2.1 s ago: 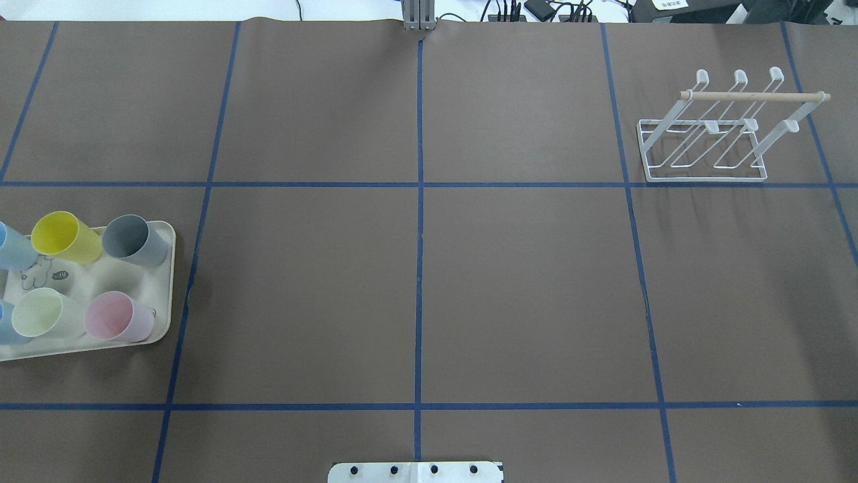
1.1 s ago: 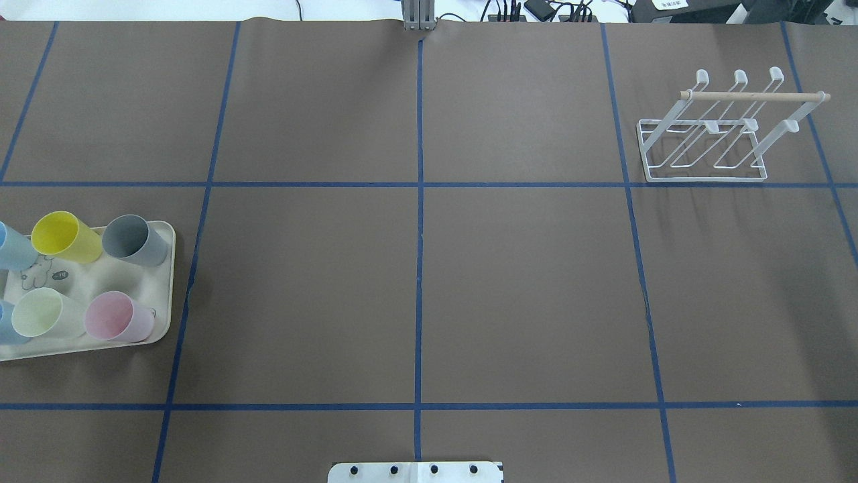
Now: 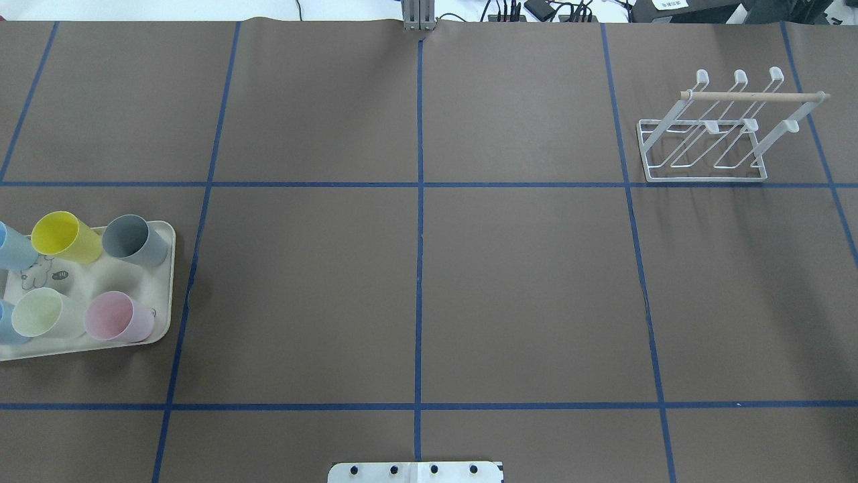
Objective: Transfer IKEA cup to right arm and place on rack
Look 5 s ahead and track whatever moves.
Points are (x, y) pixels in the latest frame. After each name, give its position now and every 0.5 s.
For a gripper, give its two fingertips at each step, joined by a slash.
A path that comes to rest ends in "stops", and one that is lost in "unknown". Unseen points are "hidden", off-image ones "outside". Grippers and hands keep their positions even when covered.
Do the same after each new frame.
light blue cup: (11, 247) (11, 247) (11, 247) (11, 247) (11, 247) (11, 247) (11, 247) (11, 245) (11, 235) (6, 212) (22, 187)
robot's right gripper: outside outside (760, 220)/(792, 200) (645, 231)/(684, 215) (622, 239)/(661, 222) (621, 239)/(660, 222) (622, 238)/(661, 222) (622, 237)/(661, 220) (617, 230)/(656, 213) (569, 212)/(611, 191) (514, 236)/(548, 202)

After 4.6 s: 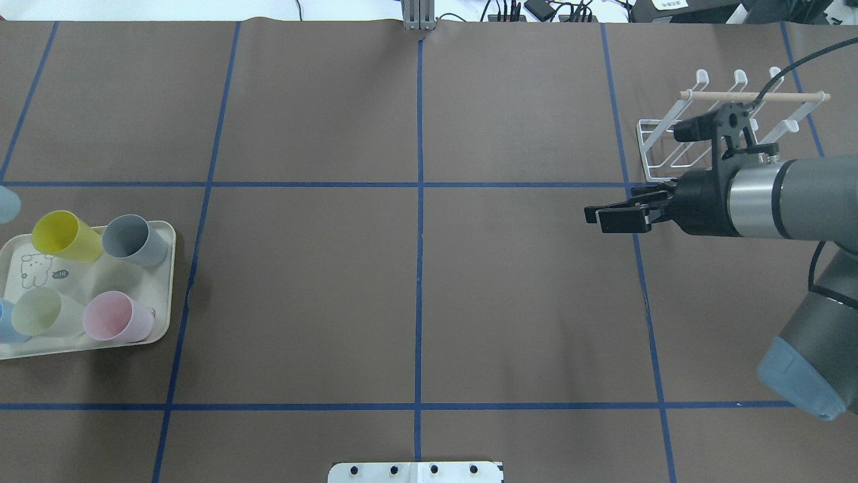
light blue cup: (4, 204) (30, 180) (113, 186) (235, 212) (357, 238) (412, 249) (412, 252) (410, 255) (410, 263) (410, 272) (430, 258)
robot's left gripper: outside outside (90, 171)/(91, 171) (283, 219)/(284, 219) (354, 243)/(355, 243) (380, 248)/(381, 248) (379, 251)/(380, 250) (379, 253)/(379, 252) (380, 255)/(380, 255) (369, 253)/(389, 246) (300, 231)/(336, 222)
robot's right gripper: (549, 211)/(590, 186) (504, 252)/(535, 213) (467, 283)/(491, 231) (427, 303)/(451, 249) (418, 304)/(443, 248) (410, 304)/(435, 247) (407, 303)/(433, 246) (407, 299)/(433, 243) (406, 295)/(426, 251) (406, 305)/(424, 264) (421, 296)/(440, 258)

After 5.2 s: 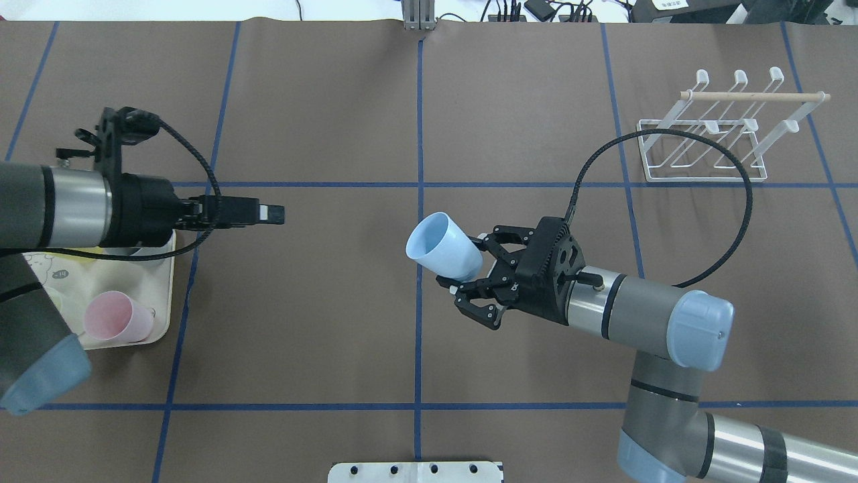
light blue cup: (444, 247) (510, 173) (581, 118) hidden hidden hidden (771, 51) (763, 57) (743, 76) (735, 87) (732, 91)
robot's left gripper: (247, 218)/(282, 215) (98, 182)/(138, 192) (14, 166)/(61, 184) stops
robot's right gripper: (440, 277)/(460, 241) (503, 206)/(528, 173) (624, 129)/(643, 87) (742, 51)/(740, 5) (801, 25)/outside (816, 40)/(795, 6) (801, 52)/(782, 19) (791, 64)/(772, 31) (779, 77)/(760, 45) (775, 83)/(756, 52) (772, 85)/(752, 53)

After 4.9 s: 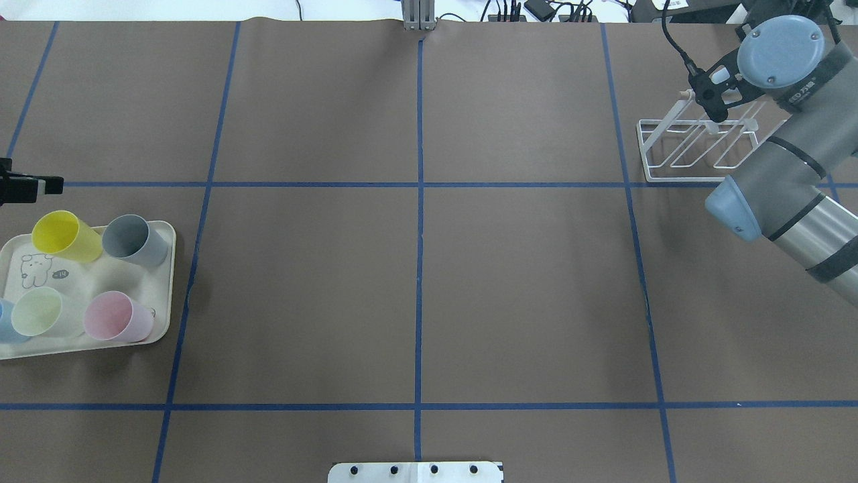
yellow cup: (66, 236) (66, 236) (66, 236) (66, 236) (66, 236) (66, 236) (66, 236) (66, 235) (65, 231) (56, 200) (107, 168)
robot's left gripper: (14, 167)/(61, 185) (13, 166)/(60, 184) (13, 166)/(60, 185) (8, 177)/(56, 195) (18, 198)/(68, 216) (4, 211)/(53, 230) (9, 216)/(53, 233) (36, 220)/(51, 226) (45, 220)/(46, 221) (33, 189)/(34, 190) (93, 155)/(94, 154)
robot's right gripper: (772, 85)/(753, 53) (768, 83)/(744, 38) (714, 86)/(707, 31) (602, 136)/(624, 81) (507, 166)/(545, 117) (479, 182)/(518, 134) (475, 190)/(514, 142) (473, 195)/(512, 146) (466, 204)/(504, 156) (441, 218)/(478, 169) (403, 234)/(436, 185)

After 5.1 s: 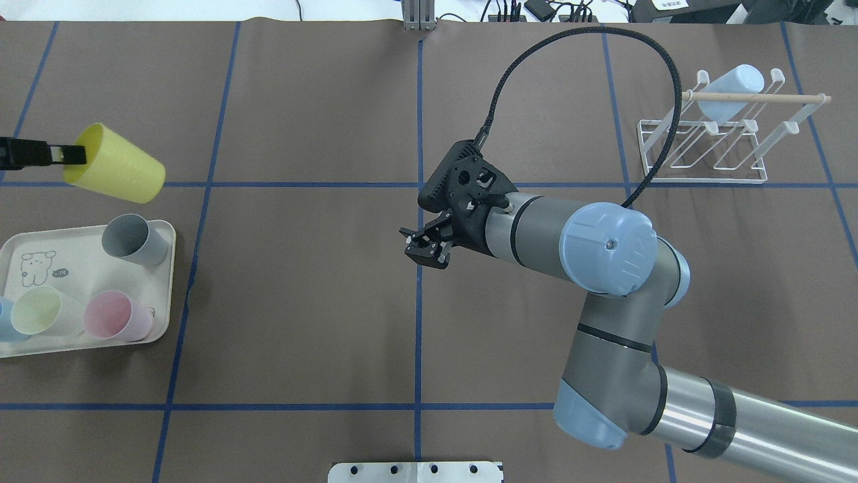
yellow cup: (114, 164) (256, 169) (313, 188) (320, 190) (334, 201) (358, 221) (365, 232) (369, 237) (369, 237) (370, 237) (380, 225)
robot's left gripper: (110, 154)/(111, 154) (230, 166)/(231, 166) (281, 184)/(281, 183) (290, 186)/(290, 186) (306, 201)/(307, 200) (330, 218)/(331, 218) (338, 230)/(339, 230) (340, 233)/(341, 233) (341, 233)/(342, 233) (341, 233)/(347, 231) (309, 222)/(339, 212)
robot's right gripper: (399, 237)/(432, 188) (386, 254)/(415, 203) (378, 264)/(405, 209) (368, 276)/(395, 220) (365, 281)/(391, 223) (362, 284)/(387, 225) (361, 285)/(387, 225) (363, 282)/(389, 222) (364, 276)/(388, 222) (365, 268)/(384, 226) (369, 257)/(389, 214)

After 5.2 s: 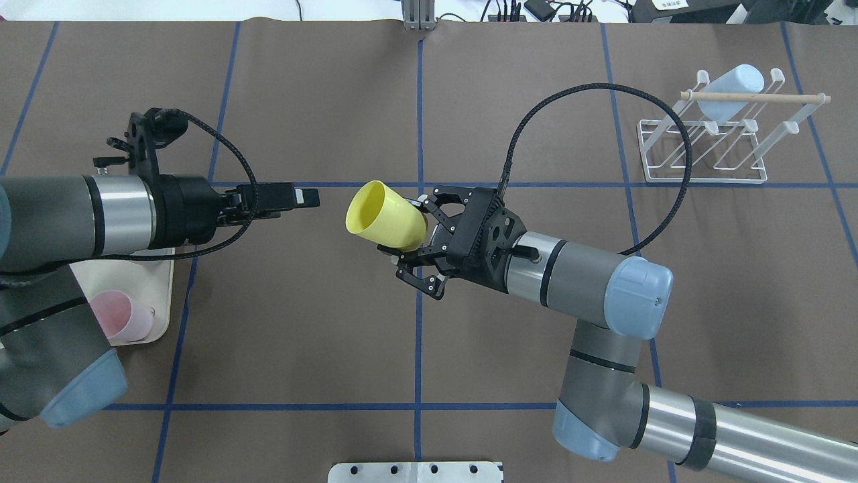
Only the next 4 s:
yellow cup: (386, 217) (433, 164) (511, 105) (641, 30) (711, 11) (709, 12) (710, 23) (715, 43) (709, 60)
robot's left gripper: (281, 209)/(317, 199) (198, 179)/(249, 183) (76, 156)/(133, 177) (21, 153)/(79, 181) (26, 155)/(83, 180) (31, 157)/(87, 180) stops
robot's right gripper: (382, 244)/(401, 203) (432, 192)/(451, 152) (548, 114)/(556, 68) (673, 31)/outside outside (734, 3)/outside (754, 18)/outside (757, 44)/(738, 11) (750, 60)/(729, 28)

